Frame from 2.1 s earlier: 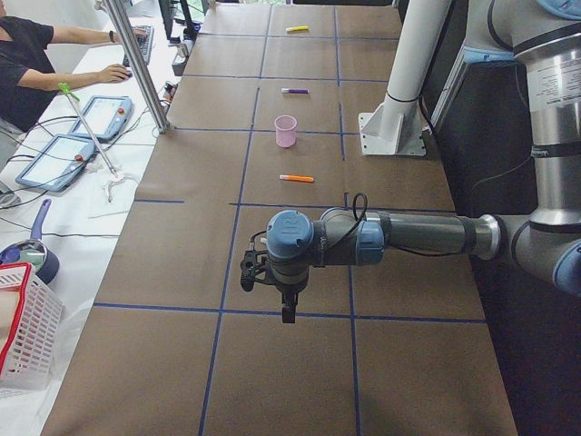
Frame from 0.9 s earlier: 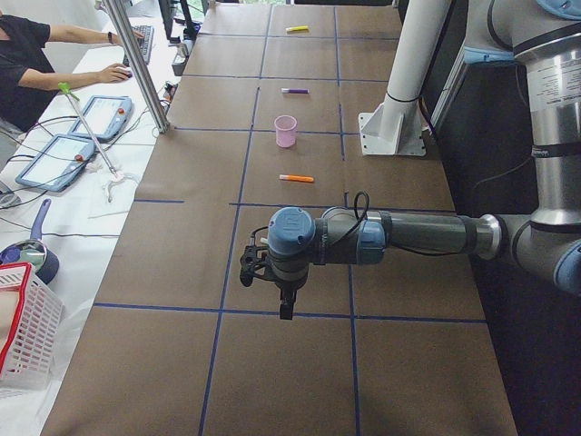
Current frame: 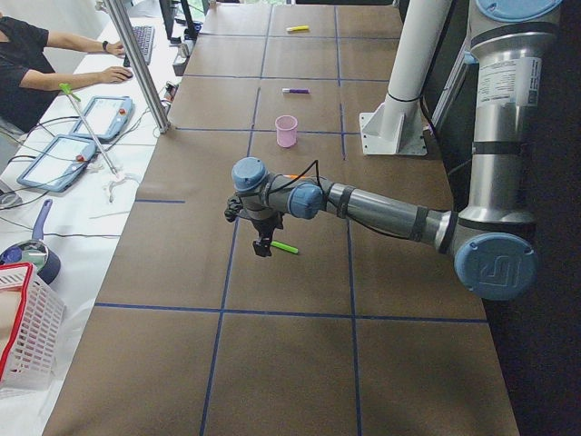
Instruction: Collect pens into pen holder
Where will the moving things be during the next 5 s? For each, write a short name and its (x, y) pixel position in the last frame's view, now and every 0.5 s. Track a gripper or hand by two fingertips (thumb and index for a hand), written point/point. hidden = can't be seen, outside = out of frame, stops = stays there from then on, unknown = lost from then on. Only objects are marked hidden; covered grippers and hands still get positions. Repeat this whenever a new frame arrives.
green pen: (281, 246) (281, 246) (281, 246) (281, 243) (280, 239) (276, 229) (261, 181) (247, 135) (257, 121) (268, 107) (274, 105)
robot's left gripper: (268, 257)/(279, 232) (264, 250)/(277, 230) (266, 252)/(278, 234) (273, 253)/(282, 239) (278, 248)/(281, 243) (274, 233)/(277, 230) (259, 186)/(262, 183) (243, 136)/(245, 133) (248, 111)/(250, 108) (267, 105)/(269, 102) (275, 108)/(277, 106)

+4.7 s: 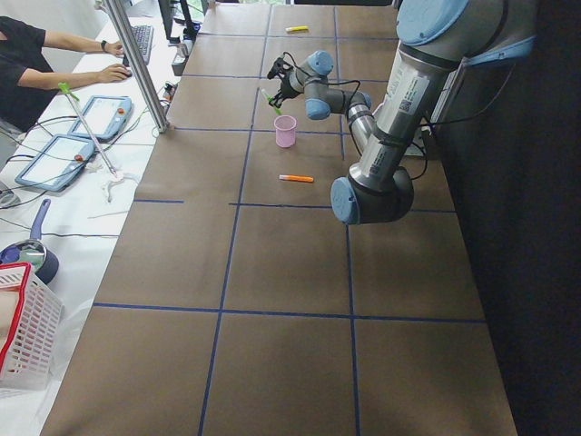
green pen: (271, 102) (275, 107) (279, 114) (284, 128) (285, 130) hidden hidden hidden hidden hidden hidden
robot's left gripper: (271, 105)/(273, 103) (276, 111)/(278, 108) (276, 115)/(280, 108) (274, 116)/(284, 100) (263, 128)/(272, 112) (259, 144)/(267, 127) (259, 150)/(265, 131) stops
robot's right gripper: (296, 6)/outside (296, 6)/outside (296, 6)/outside (297, 7)/(295, 2) (294, 10)/(293, 4) (286, 19)/(284, 12) (290, 27)/(287, 21) (293, 29)/(291, 23) (295, 29)/(293, 25) stops

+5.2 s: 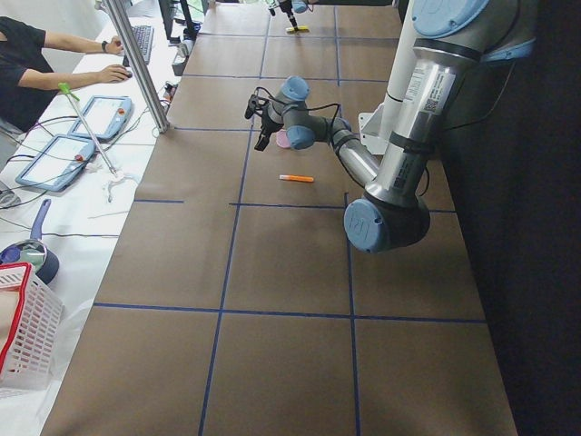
yellow pen: (297, 29) (295, 28) (285, 29) (270, 31) (264, 50) (260, 72) (266, 86) (275, 98) hidden hidden hidden
hand on the left: (122, 70)/(132, 73) (122, 70)/(132, 73) (120, 69)/(130, 70) (118, 67)/(127, 67) (92, 75)/(100, 77) (63, 84)/(70, 89) (57, 85)/(64, 92) stops
hand on the right: (120, 49)/(125, 44) (120, 49)/(125, 44) (120, 49)/(125, 44) (120, 49)/(125, 44) (102, 45)/(108, 42) (82, 41)/(89, 40) (73, 65)/(80, 67) (67, 94)/(74, 99) stops
robot's left gripper: (257, 150)/(263, 131) (257, 149)/(263, 131) (257, 153)/(263, 134) (258, 154)/(263, 135) (258, 156)/(263, 137) (258, 158)/(264, 140) (258, 161)/(263, 143) (258, 162)/(263, 144) (258, 162)/(263, 144) (267, 168)/(272, 150) (279, 173)/(286, 158)
robot's right gripper: (297, 33)/(295, 29) (296, 33)/(295, 31) (285, 29)/(284, 28) (267, 31)/(266, 30) (253, 50)/(252, 49) (255, 72)/(254, 71) (263, 88)/(262, 87) (275, 101)/(274, 100) (280, 108)/(278, 106) (284, 108)/(278, 102) (276, 95)/(270, 89)

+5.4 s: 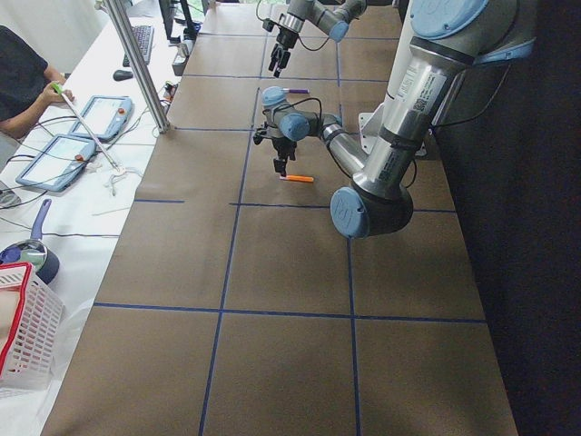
orange pen: (297, 178) (297, 178) (297, 178) (297, 178) (297, 178) (297, 177) (294, 173) (290, 159) (283, 134) (276, 108) (277, 106)
robot's left gripper: (285, 177)/(293, 162) (285, 180)/(293, 165) (284, 184)/(291, 169) (287, 184)/(292, 172) (289, 184)/(293, 175) (291, 183)/(294, 177) (291, 178)/(292, 176) (284, 158)/(285, 155) (269, 122)/(270, 119) (265, 103)/(266, 99) (273, 106)/(274, 102)
robot's right gripper: (275, 77)/(270, 71) (277, 66)/(273, 61) (278, 66)/(274, 61) (278, 65)/(274, 60) (279, 64)/(275, 59) (279, 63)/(275, 59) (279, 63)/(275, 58) (279, 61)/(275, 56) stops

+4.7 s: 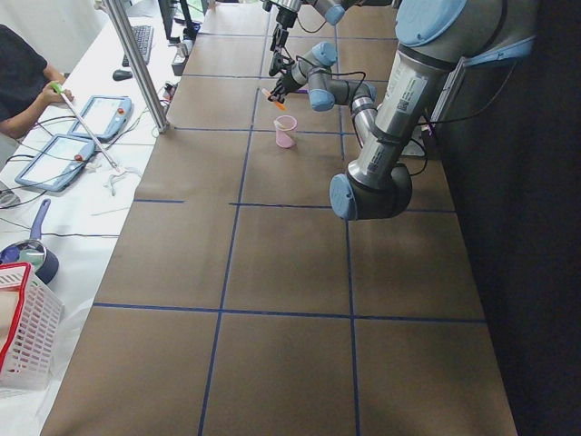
orange pen: (273, 99) (278, 111) (284, 122) (286, 128) stops
robot's left gripper: (270, 101)/(271, 98) (275, 109)/(276, 106) (277, 116)/(278, 113) (280, 120)/(284, 105) (279, 114)/(284, 96) (268, 127)/(272, 108) (263, 134)/(269, 116) stops
robot's right gripper: (275, 57)/(272, 52) (275, 58)/(272, 53) (275, 59)/(273, 54) (276, 61)/(273, 55) (277, 72)/(276, 63) (282, 82)/(280, 72) (285, 88)/(284, 79) (290, 93)/(289, 85) (293, 95)/(293, 87) stops

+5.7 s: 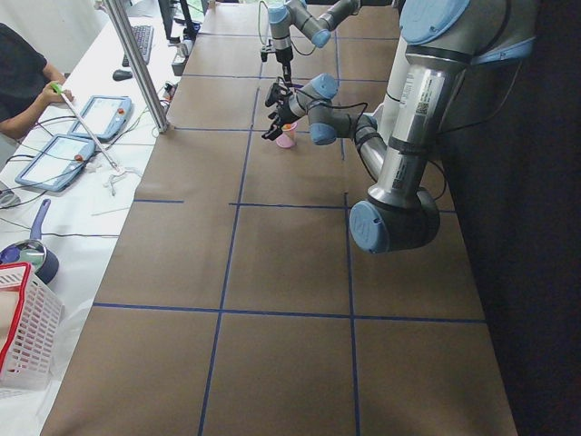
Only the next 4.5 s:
purple pen: (290, 84) (290, 87) (289, 89) hidden hidden hidden hidden hidden hidden (286, 126)
robot's left gripper: (264, 138)/(270, 120) (264, 138)/(270, 120) (265, 145)/(271, 127) (264, 147)/(271, 129) (264, 148)/(271, 129) (264, 148)/(271, 130) (264, 148)/(271, 130) (252, 155)/(261, 137) (230, 193)/(241, 175) (211, 246)/(226, 226)
robot's right gripper: (290, 88)/(290, 87) (286, 85)/(285, 83) (286, 92)/(285, 90) (289, 97)/(288, 96) (286, 104)/(285, 102) (284, 107)/(283, 106) (283, 111)/(282, 108) (284, 104)/(282, 96) (274, 86)/(272, 80) (260, 61)/(259, 53)

